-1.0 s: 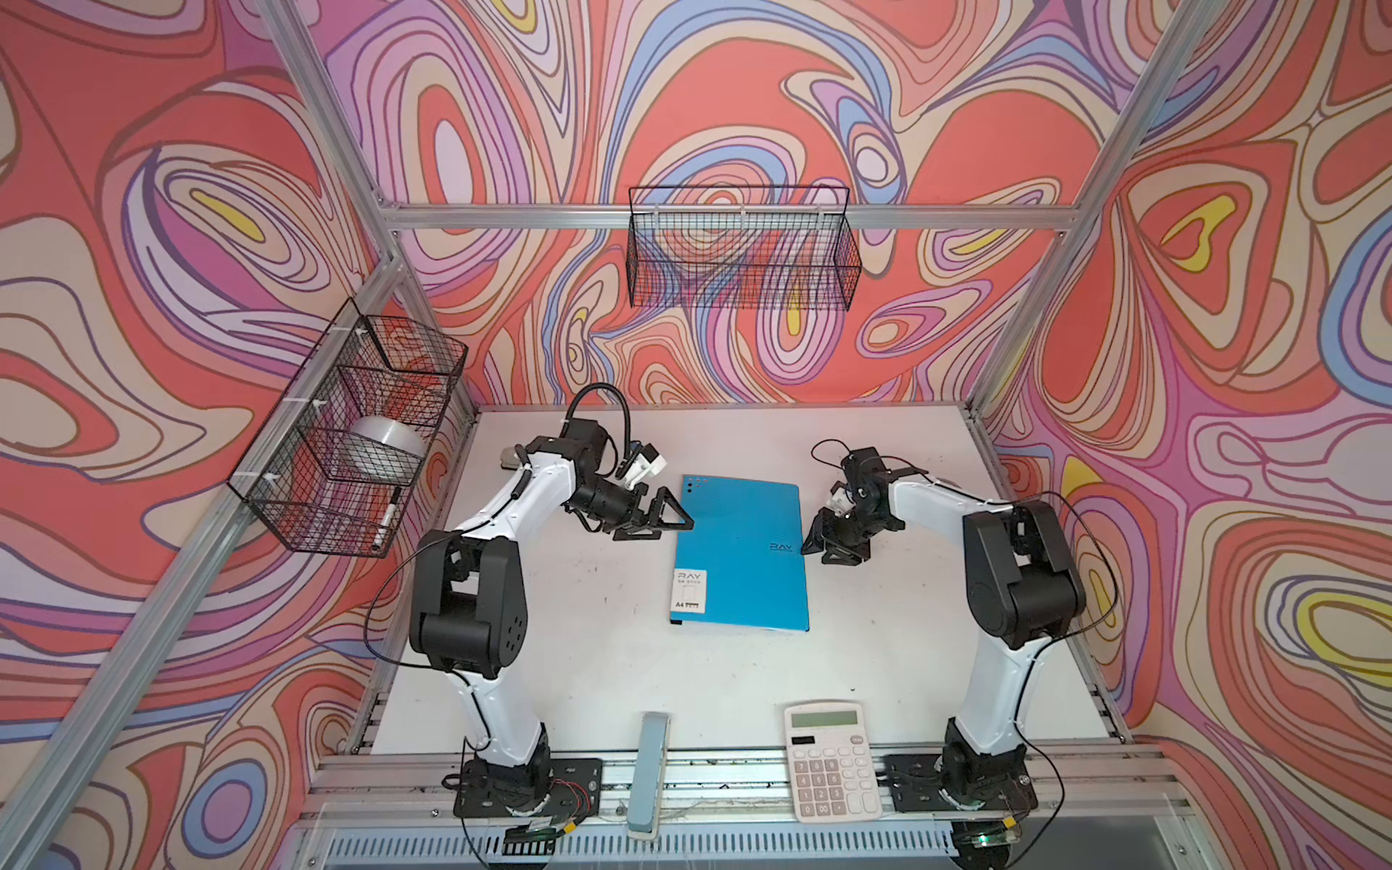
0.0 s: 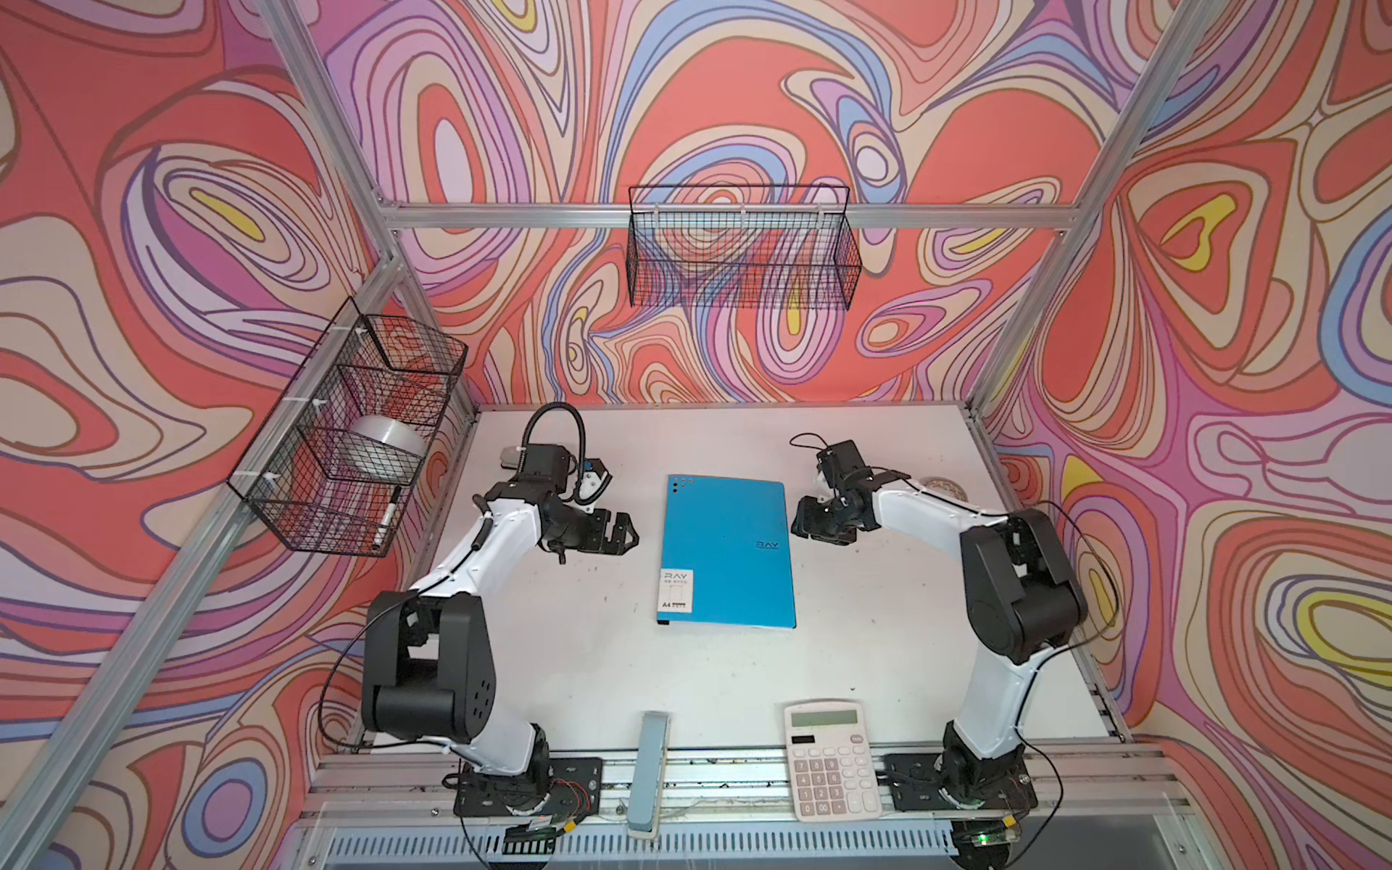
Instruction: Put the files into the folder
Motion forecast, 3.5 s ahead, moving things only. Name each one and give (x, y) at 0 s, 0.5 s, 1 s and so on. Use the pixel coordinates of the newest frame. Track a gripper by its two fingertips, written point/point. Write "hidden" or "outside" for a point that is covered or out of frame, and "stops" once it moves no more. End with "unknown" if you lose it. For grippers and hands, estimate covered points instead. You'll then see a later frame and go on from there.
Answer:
robot's left gripper: (589, 539)/(635, 541) (568, 532)/(617, 536) (562, 529)/(612, 533) (551, 528)/(601, 528) (540, 527)/(591, 527) (541, 537)/(591, 538) (544, 524)/(594, 527) (545, 525)/(594, 529)
robot's right gripper: (793, 530)/(816, 534) (819, 501)/(861, 496) (869, 511)/(919, 512) (878, 517)/(929, 520) (880, 508)/(931, 513) stops

